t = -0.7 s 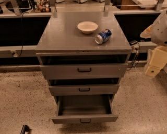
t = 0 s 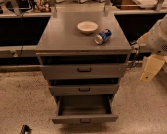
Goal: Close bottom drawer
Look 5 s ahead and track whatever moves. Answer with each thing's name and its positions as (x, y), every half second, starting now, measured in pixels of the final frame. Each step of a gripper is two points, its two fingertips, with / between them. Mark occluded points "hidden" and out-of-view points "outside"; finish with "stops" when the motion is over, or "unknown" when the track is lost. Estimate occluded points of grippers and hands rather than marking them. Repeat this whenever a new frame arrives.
robot gripper: (137, 41)/(143, 81) (134, 53)/(141, 94) (127, 66)/(134, 103) (119, 78)/(127, 111) (117, 85)/(124, 121) (109, 93)/(117, 123) (103, 101)/(109, 130) (99, 104)/(103, 132) (95, 106)/(99, 132) (95, 107)/(96, 132) (94, 110)/(95, 132)

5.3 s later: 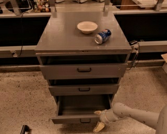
grey drawer with black handle: (85, 110) (85, 110) (85, 110) (85, 110) (85, 110) (85, 110) (85, 110) (85, 108) (85, 107) (84, 106) (84, 104)
robot gripper: (94, 113)/(94, 131) (95, 119)/(94, 127) (95, 124)/(95, 125) (93, 124)/(93, 126) (93, 125)/(93, 127) (93, 125)/(92, 126) (92, 122)/(92, 124) (92, 120)/(92, 121) (92, 117)/(91, 119) (91, 114)/(91, 116) (91, 110)/(91, 111)

